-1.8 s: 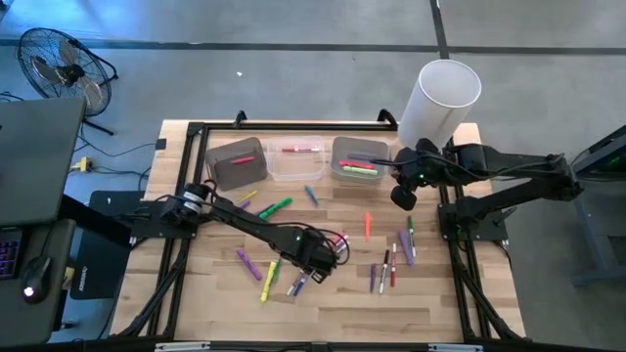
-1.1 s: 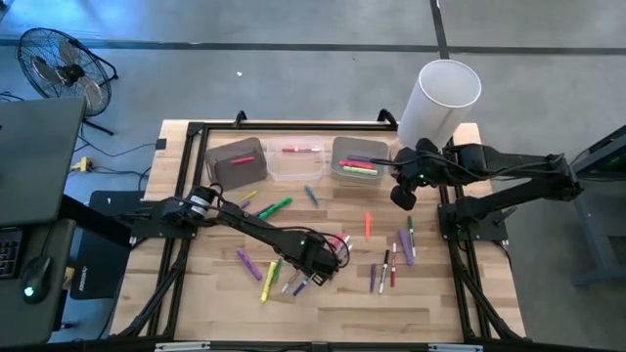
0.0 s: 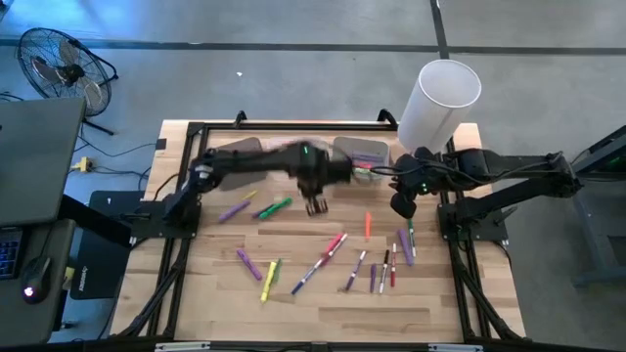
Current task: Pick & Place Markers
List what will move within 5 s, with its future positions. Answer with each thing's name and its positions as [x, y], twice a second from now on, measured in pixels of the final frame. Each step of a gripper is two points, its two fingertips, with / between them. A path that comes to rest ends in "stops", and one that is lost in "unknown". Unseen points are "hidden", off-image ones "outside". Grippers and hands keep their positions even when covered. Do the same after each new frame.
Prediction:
white marker with violet cap: [355, 271] [357, 271] [358, 272] [355, 271] [353, 270] hidden hidden hidden [313, 252] [305, 202] hidden
robot's left gripper: [310, 186]/[310, 187] [309, 146]/[309, 148] [308, 147]/[308, 152] [315, 163]/[315, 165] [311, 215]/[311, 216] [280, 238]/[280, 238] [264, 248]/[264, 248] [261, 253]/[261, 253] [264, 247]/[265, 248] [262, 229]/[266, 237] [255, 217]/[259, 224]
robot's right gripper: [390, 186]/[392, 181] [389, 175]/[393, 173] [385, 171]/[389, 168] [386, 180]/[390, 177] [383, 223]/[383, 222] [369, 241]/[369, 240] [357, 271]/[354, 265] [351, 271]/[350, 269] [335, 246]/[335, 245] [301, 177]/[301, 176] [296, 156]/[296, 155]

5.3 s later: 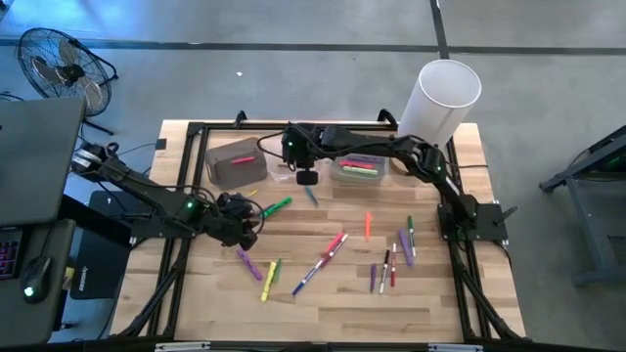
white marker with green cap: [412, 236] [412, 236] [412, 236] [412, 236] hidden hidden [413, 232] [417, 217] hidden hidden [296, 154]
robot's right gripper: [297, 159]/[297, 155] [306, 168]/[306, 167] [319, 208]/[319, 208] [343, 254]/[343, 254] [388, 251]/[389, 250] [416, 237]/[422, 235] [411, 236]/[414, 235] [406, 217]/[407, 216] [357, 164]/[358, 163] [297, 154]/[297, 153] [304, 154]/[304, 150]

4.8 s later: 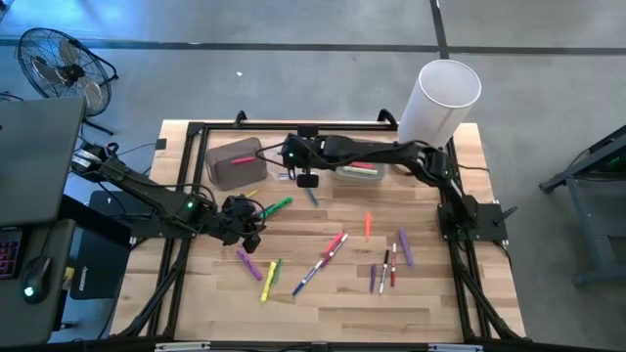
robot's left gripper: [262, 220]/[266, 227] [262, 220]/[266, 227] [262, 220]/[266, 227] [262, 220]/[266, 227] [262, 221]/[266, 228] [262, 223]/[266, 230] [262, 223]/[266, 230] [262, 221]/[266, 227] [266, 219]/[270, 226] [275, 224]/[280, 230] [270, 224]/[275, 231]
robot's right gripper: [300, 155]/[300, 153] [305, 150]/[306, 143] [336, 167]/[339, 162] [385, 211]/[388, 208] [409, 246]/[411, 245] [407, 246]/[414, 242] [404, 252]/[409, 250] [400, 221]/[402, 219] [349, 162]/[350, 159] [362, 160]/[363, 157] [363, 160]/[366, 153]

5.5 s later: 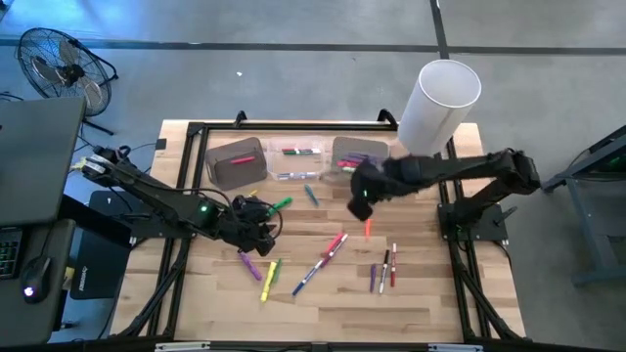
short coral-pink marker: [334, 242] hidden hidden hidden hidden hidden hidden hidden hidden [230, 174] hidden
white marker with maroon cap: [334, 250] [334, 250] [334, 250] [334, 250] [335, 252] [339, 257] [345, 262] [343, 261] [339, 257] [338, 255] [336, 253]
robot's left gripper: [271, 219]/[276, 225] [295, 237]/[298, 241] [331, 235]/[334, 239] [337, 237]/[340, 241] [334, 237]/[337, 241] [327, 238]/[329, 241] [327, 236]/[327, 238] [277, 183]/[278, 184] [240, 168]/[241, 169] [234, 158]/[238, 166] [236, 170]/[240, 177]
robot's right gripper: [363, 193]/[364, 193] [384, 239]/[384, 239] [402, 249]/[402, 249] [406, 251]/[406, 251] [407, 249]/[407, 249] [407, 249]/[407, 249] [400, 241]/[400, 240] [384, 228]/[384, 228] [373, 216]/[373, 216] [370, 219]/[371, 219] [365, 214]/[365, 214]

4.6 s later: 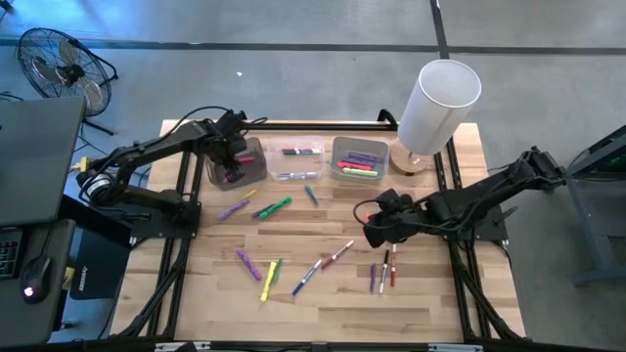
white marker with red cap: [393, 265] [393, 265] [393, 265] [393, 265] [393, 265] [393, 265] [394, 265] [396, 265] [390, 213] hidden hidden
robot's left gripper: [233, 159]/[238, 168] [239, 173]/[241, 177] [249, 190]/[249, 190] [260, 198]/[260, 198] [264, 201]/[264, 201] [264, 201]/[265, 201] [264, 201]/[264, 202] [267, 201]/[267, 201] [268, 198]/[268, 199] [263, 196]/[263, 196] [250, 198]/[250, 198]
robot's right gripper: [368, 219]/[369, 219] [364, 210]/[364, 210] [359, 211]/[359, 211] [395, 254]/[395, 254] [396, 267]/[396, 267] [396, 265]/[400, 264] [391, 265]/[398, 265] [396, 257]/[397, 257] [385, 214]/[386, 214] [310, 149]/[311, 148] [296, 156]/[296, 154]

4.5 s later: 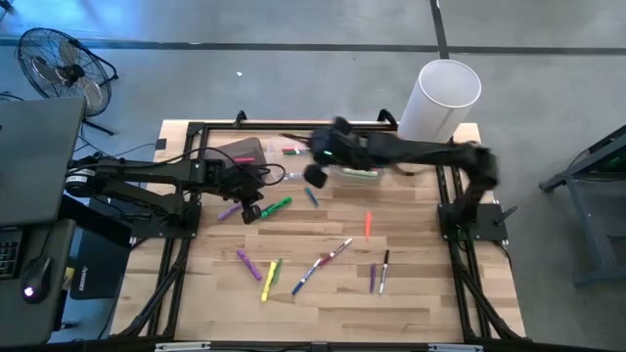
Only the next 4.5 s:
robot's left gripper: [263, 196]/[263, 196] [250, 198]/[250, 198] [251, 199]/[251, 199] [266, 201]/[269, 206] [285, 201]/[287, 207] [287, 204]/[289, 209] [294, 199]/[297, 204] [280, 188]/[284, 192] [278, 192]/[283, 196] [272, 197]/[277, 201]
robot's right gripper: [310, 149]/[311, 148] [296, 156]/[296, 154] [308, 155]/[310, 149] [341, 192]/[341, 191] [383, 214]/[383, 214] [394, 219]/[394, 219] stops

